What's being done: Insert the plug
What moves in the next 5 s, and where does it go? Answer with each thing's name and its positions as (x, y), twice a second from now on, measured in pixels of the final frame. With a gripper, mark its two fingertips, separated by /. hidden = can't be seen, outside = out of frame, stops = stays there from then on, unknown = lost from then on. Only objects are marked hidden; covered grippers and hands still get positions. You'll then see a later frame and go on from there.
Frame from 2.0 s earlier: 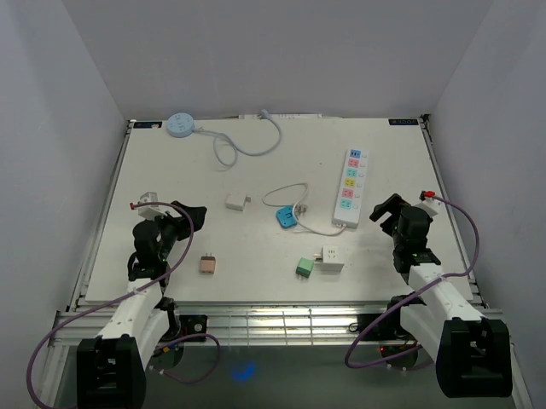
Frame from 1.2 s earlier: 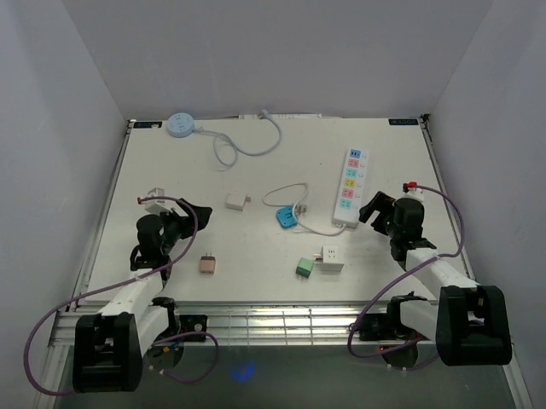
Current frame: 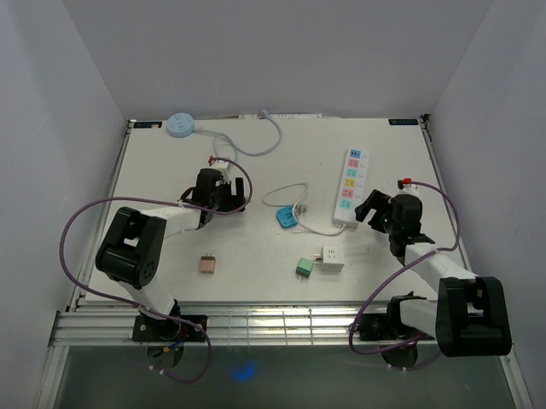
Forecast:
white charger plug: (237, 201) (237, 201) (244, 202) (253, 207) (267, 219) (278, 220) (278, 221) (277, 222) (278, 217) (280, 210) (293, 200)
robot's left gripper: (221, 199)/(245, 200) (227, 202)/(248, 205) (235, 202)/(251, 206) (245, 204)/(260, 210) (262, 211)/(276, 222) (270, 214)/(282, 228) (272, 215)/(283, 230) (271, 215)/(282, 231) (271, 215)/(282, 231) (269, 207)/(286, 230) (266, 204)/(284, 225)
robot's right gripper: (357, 208)/(379, 217) (357, 208)/(378, 217) (356, 208)/(378, 217) (342, 200)/(363, 204) (307, 200)/(321, 198) (287, 211)/(299, 207) (283, 212)/(295, 208) (279, 220)/(286, 218) (278, 219)/(282, 218) (282, 206)/(286, 205) (296, 199)/(300, 198)

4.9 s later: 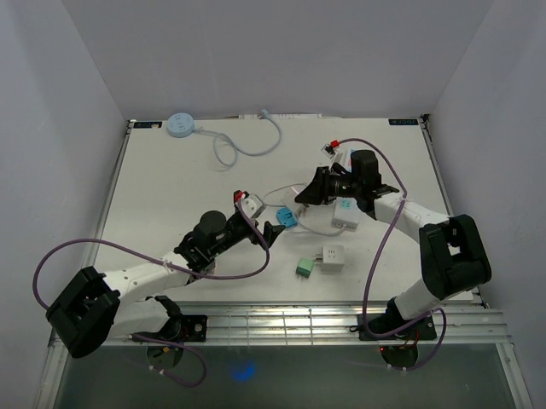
white charger plug: (293, 199) (298, 211) (296, 215) (292, 216) (288, 218) (285, 219) (282, 222) (282, 223) (282, 223) (280, 223) (277, 222)
robot's left gripper: (266, 204)/(285, 225) (257, 198)/(273, 214) (271, 208)/(278, 222) (274, 209)/(278, 221) (277, 207)/(280, 219) (282, 212)/(283, 222) (284, 217)/(285, 222) (284, 218)/(284, 224) (282, 217)/(283, 223) (280, 216)/(281, 222) (277, 217)/(279, 222)
robot's right gripper: (295, 198)/(299, 197) (300, 210)/(303, 207) (301, 212)/(303, 208) (299, 216)/(299, 210) (292, 218)/(292, 213) (287, 219)/(287, 214) (285, 221)/(285, 215) (285, 223)/(285, 217) (284, 222)/(284, 216) (285, 222)/(286, 206) (302, 215)/(311, 198)

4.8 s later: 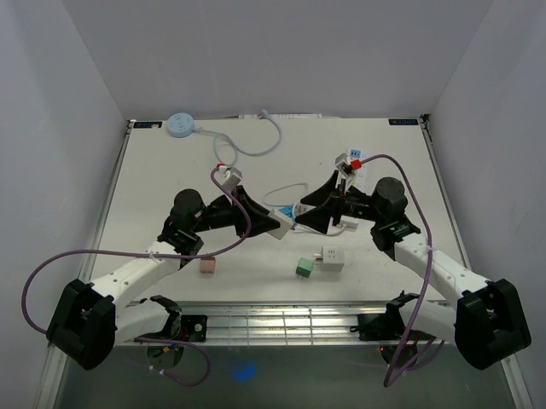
white charger plug: (279, 223) (274, 218) (269, 215) (266, 214) (266, 215) (265, 216) (268, 213) (275, 196) (278, 182) (279, 182) (282, 184)
white power strip with coloured sockets: (352, 187) (352, 187) (352, 187) (351, 187) (351, 187) (347, 191) (322, 204) (305, 216) stops
blue square adapter: (287, 216) (287, 216) (287, 216) (287, 216) (287, 216) (287, 216) (277, 228) (267, 245) (265, 251) stops
green charger plug: (305, 268) (305, 268) (305, 268) (305, 268) (305, 268) (305, 268) (303, 272) (301, 281) stops
white cube socket adapter: (331, 258) (331, 258) (331, 258) (331, 258) (331, 258) (331, 258) (332, 264) (335, 273) stops
robot's left gripper: (278, 217)/(280, 223) (274, 213)/(277, 218) (265, 207)/(269, 211) (262, 208)/(267, 212) (262, 210)/(267, 213) (262, 210)/(267, 213) (263, 207)/(268, 211) (275, 189)/(282, 192) (276, 182)/(284, 185) (279, 176)/(285, 183) (281, 179)/(285, 187)
robot's right gripper: (295, 217)/(300, 200) (315, 205)/(331, 196) (329, 207)/(352, 208) (336, 214)/(361, 218) (335, 211)/(360, 215) (335, 212)/(359, 217) (318, 236)/(341, 233) (311, 256)/(333, 247) (309, 252)/(334, 242) (311, 244)/(333, 233) (327, 233)/(353, 229)

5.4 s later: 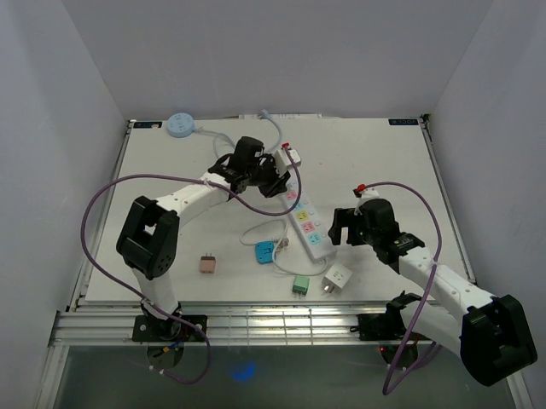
white charger plug: (285, 183) (288, 182) (290, 185) (291, 186) (292, 187) (294, 187) stops
robot's left gripper: (283, 181)/(287, 189) (287, 180)/(290, 188) (290, 184)/(292, 192) (291, 185)/(293, 192) (292, 184)/(294, 192) (296, 182)/(298, 189) (297, 183)/(300, 191) (298, 183)/(301, 191) (294, 185)/(297, 192) (298, 184)/(301, 191) (299, 185)/(302, 192)

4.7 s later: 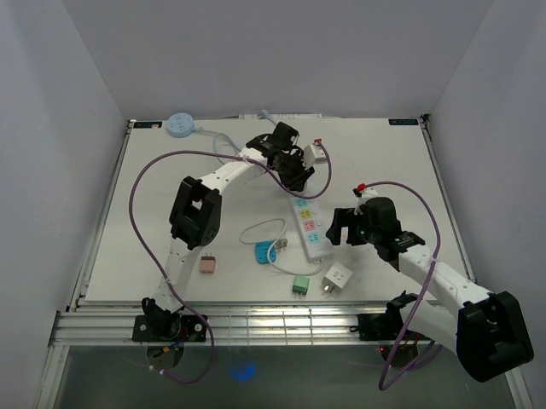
robot's left gripper: (299, 184)/(302, 191) (297, 186)/(300, 193) (297, 186)/(300, 193) (297, 184)/(300, 191) (294, 185)/(299, 198) (281, 181)/(292, 200) (251, 180)/(274, 195) (225, 211)/(251, 216) (209, 227)/(237, 225) (198, 248)/(226, 240) (193, 269)/(218, 255)
robot's right gripper: (327, 233)/(351, 230) (327, 233)/(351, 230) (327, 233)/(351, 230) (327, 233)/(351, 230) (328, 233)/(351, 230) (328, 233)/(351, 230) (328, 233)/(352, 231) (327, 233)/(350, 231) (318, 239)/(342, 234) stops

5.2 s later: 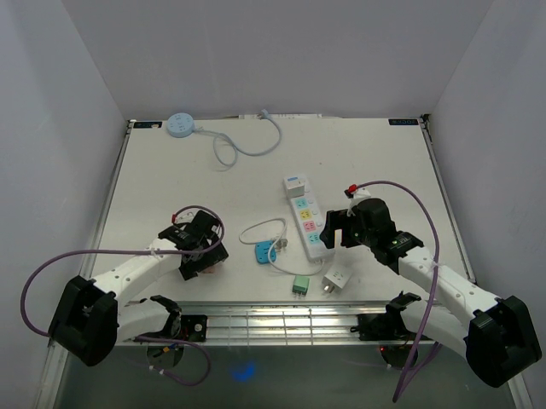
pink charger plug: (207, 264) hidden hidden hidden (286, 224) (299, 228) hidden (301, 230) (297, 224) (295, 218) (296, 215)
robot's left gripper: (197, 273)/(221, 259) (209, 264)/(220, 259) (225, 259)/(237, 253) (263, 240)/(273, 240) (279, 228)/(288, 233) (294, 230)/(303, 239) (302, 230)/(310, 240) (296, 229)/(305, 240) (290, 219)/(305, 239) (282, 218)/(299, 244) (276, 205)/(296, 229)
robot's right gripper: (321, 236)/(345, 231) (321, 234)/(346, 229) (314, 234)/(336, 228) (300, 225)/(320, 219) (301, 231)/(321, 228) (300, 230)/(318, 227) (303, 228)/(312, 227) (300, 227)/(305, 226) (297, 219)/(302, 219) (296, 216)/(300, 217) (297, 206)/(299, 207)

